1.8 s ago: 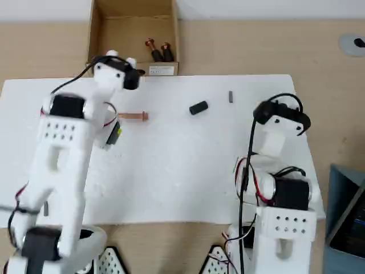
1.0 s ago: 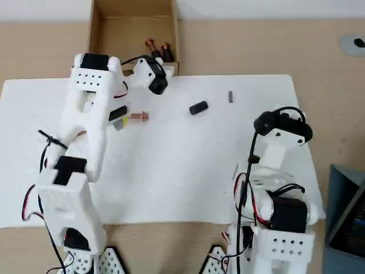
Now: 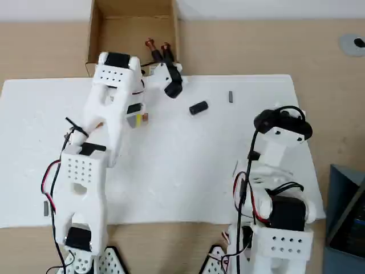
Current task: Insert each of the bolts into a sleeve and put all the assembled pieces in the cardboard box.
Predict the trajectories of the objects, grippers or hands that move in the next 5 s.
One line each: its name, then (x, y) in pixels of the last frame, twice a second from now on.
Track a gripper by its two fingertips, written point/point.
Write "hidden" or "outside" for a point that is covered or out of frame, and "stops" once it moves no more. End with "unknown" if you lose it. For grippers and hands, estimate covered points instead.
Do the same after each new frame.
copper bolt: (129, 116) (130, 115) hidden hidden hidden (119, 14) (100, 67) (95, 135) (105, 138) (116, 140) (125, 144)
left gripper: (138, 124)/(134, 110) (141, 118)/(138, 111) (139, 100)/(136, 93) (135, 74)/(130, 70) (130, 44)/(122, 42) (124, 13)/(114, 14) (107, 68)/(95, 67) (100, 133)/(88, 132) (107, 132)/(96, 133) (114, 131)/(104, 134) (122, 133)/(111, 137)
right gripper: (257, 163)/(267, 166) (257, 163)/(267, 166) (255, 159)/(265, 161) (253, 156)/(264, 158) (251, 153)/(263, 154) (249, 151)/(261, 150) (248, 150)/(260, 149) (228, 139)/(241, 137) (198, 151)/(211, 146) (168, 164)/(181, 155) (150, 171)/(162, 160)

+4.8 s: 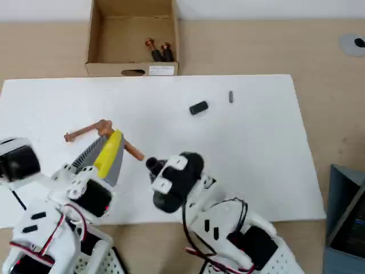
copper bolt: (122, 142) (129, 147) (136, 152) (143, 156) (149, 163) (152, 160) (170, 150) (189, 139) (196, 117) hidden hidden
black sleeve: (155, 167) (155, 167) (155, 167) (155, 167) (156, 167) (157, 164) (174, 153) (191, 142) (198, 120) hidden hidden
left gripper: (119, 131)/(108, 135) (127, 137)/(116, 141) (135, 144)/(123, 147) (143, 151)/(131, 152) (151, 158)/(137, 158) (153, 155)/(125, 152) (126, 158)/(106, 156) (98, 162)/(88, 161) (81, 167)/(76, 167) (78, 176)/(74, 176) (78, 178)/(73, 178)
right gripper: (150, 171)/(163, 160) (150, 171)/(162, 160) (150, 172)/(162, 160) (149, 172)/(161, 160) (150, 172)/(161, 159) (152, 170)/(163, 156) (168, 157)/(180, 147) (183, 145)/(197, 137) (189, 121)/(204, 116) (164, 53)/(177, 48) (143, 34)/(154, 29)

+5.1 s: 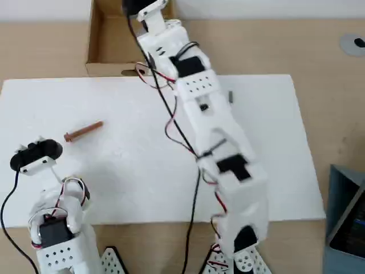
right gripper: (139, 33)/(150, 29) (139, 48)/(151, 43) (139, 52)/(155, 46) (141, 49)/(160, 41) (159, 64)/(172, 53) (176, 79)/(184, 64) (194, 94)/(197, 76) (196, 103)/(197, 85) (198, 113)/(196, 94) (199, 116)/(196, 99) (200, 115)/(197, 102)

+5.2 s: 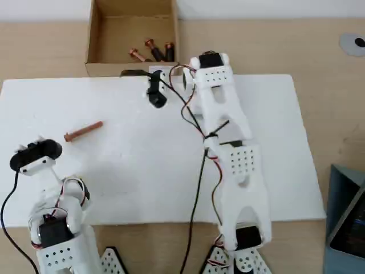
left gripper: (78, 178)/(73, 178) (78, 178)/(73, 178) (76, 176)/(71, 176) (71, 173)/(66, 173) (60, 165)/(55, 166) (56, 155)/(52, 156) (66, 149)/(63, 143) (76, 143)/(74, 130) (77, 139)/(79, 125) (73, 138)/(79, 125) (74, 139)/(80, 127)
right gripper: (200, 114)/(197, 103) (200, 102)/(198, 91) (204, 94)/(205, 85) (216, 101)/(222, 93) (232, 133)/(239, 126) (242, 143)/(250, 136) (243, 151)/(251, 144) (245, 159)/(253, 152) (245, 162)/(253, 155) stops

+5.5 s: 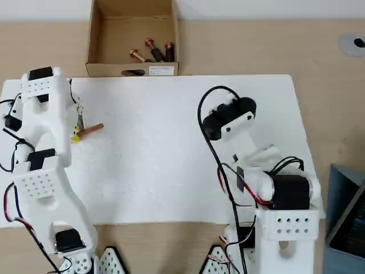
copper bolt: (84, 132) (84, 134) (77, 128) (59, 104) (66, 101) (80, 116) (84, 120) (90, 134) (104, 136) (125, 133) (145, 136)
left gripper: (75, 140)/(81, 129) (76, 137)/(80, 130) (70, 130)/(74, 124) (52, 104)/(57, 98) (60, 97)/(65, 93) (77, 110)/(80, 108) (89, 116)/(80, 117) (95, 129)/(85, 132) (107, 130)/(97, 134) (126, 125)/(114, 130) (146, 127)/(133, 131)
right gripper: (245, 163)/(253, 156) (245, 162)/(253, 156) (246, 162)/(254, 155) (248, 161)/(256, 154) (247, 157)/(257, 152) (243, 149)/(254, 145) (237, 131)/(249, 129) (232, 128)/(246, 127) (222, 140)/(236, 137) (193, 148)/(206, 141) (168, 156)/(181, 145)

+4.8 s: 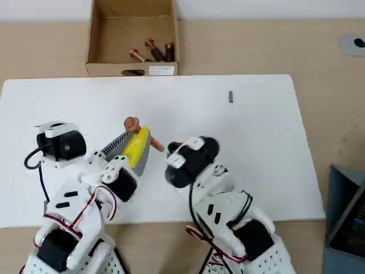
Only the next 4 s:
copper bolt: (144, 135) (146, 137) (149, 139) (157, 149) (166, 159) (170, 160) (171, 159) (180, 153) (205, 133)
black sleeve: (176, 151) (172, 153) (168, 155) (169, 156) (169, 157) (170, 158) (170, 158) (179, 152) (205, 132)
left gripper: (145, 126)/(132, 131) (148, 127)/(134, 132) (150, 129)/(137, 134) (159, 141)/(145, 144) (167, 157)/(153, 153) (156, 155)/(145, 149) (133, 141)/(127, 139) (95, 138)/(91, 137) (93, 154)/(88, 154)
right gripper: (170, 156)/(182, 145) (165, 157)/(178, 146) (161, 159)/(174, 146) (162, 160)/(174, 147) (162, 160)/(174, 148) (162, 160)/(175, 147) (162, 159)/(176, 146) (171, 155)/(185, 142) (195, 133)/(211, 126)

